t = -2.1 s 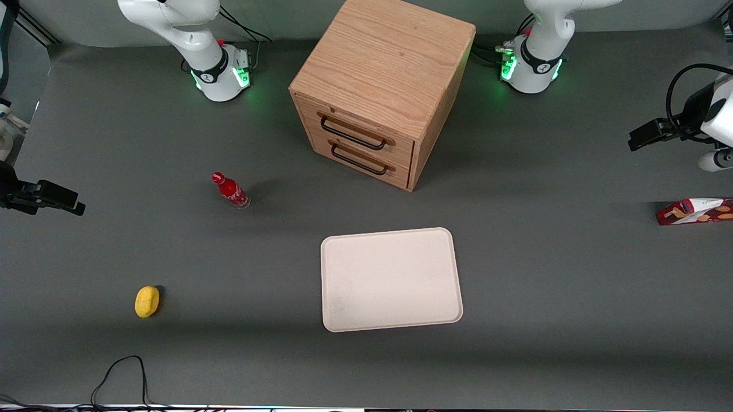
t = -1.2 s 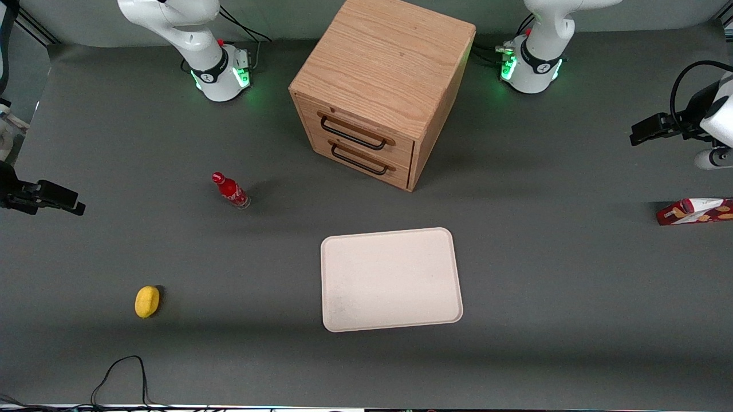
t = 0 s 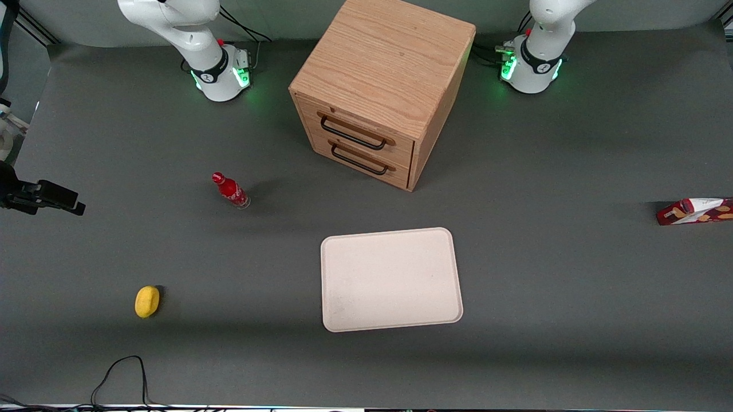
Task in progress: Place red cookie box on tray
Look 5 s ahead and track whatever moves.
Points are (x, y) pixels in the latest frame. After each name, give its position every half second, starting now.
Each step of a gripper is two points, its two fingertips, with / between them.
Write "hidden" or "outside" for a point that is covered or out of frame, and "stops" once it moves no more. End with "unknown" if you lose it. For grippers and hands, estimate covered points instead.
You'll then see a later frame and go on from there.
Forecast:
red cookie box: (699, 211) (699, 211) (699, 211) (699, 211) (699, 211) (699, 211) (703, 207) (709, 201) (714, 196) (722, 183) (701, 183)

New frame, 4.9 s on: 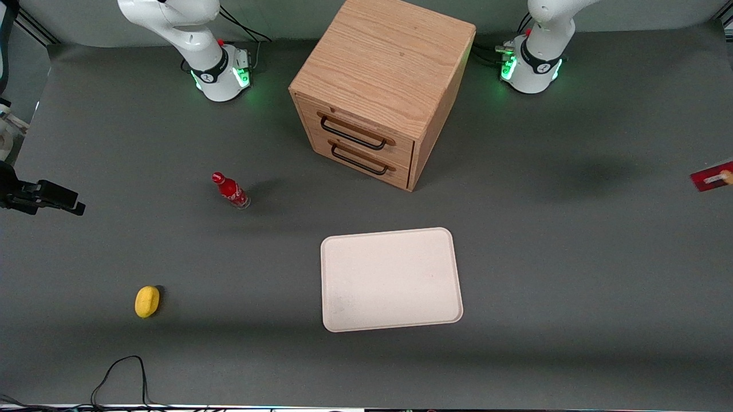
red cookie box: (727, 173) (628, 210) (531, 248) (467, 274) (449, 274) stops
right gripper: outside outside (526, 242)/(538, 247) (458, 270)/(472, 271) (435, 271)/(452, 272) (434, 276)/(451, 276) (432, 276)/(452, 276) (427, 277)/(454, 277) (433, 277)/(458, 276) (489, 263)/(507, 259) (553, 213)/(563, 206)

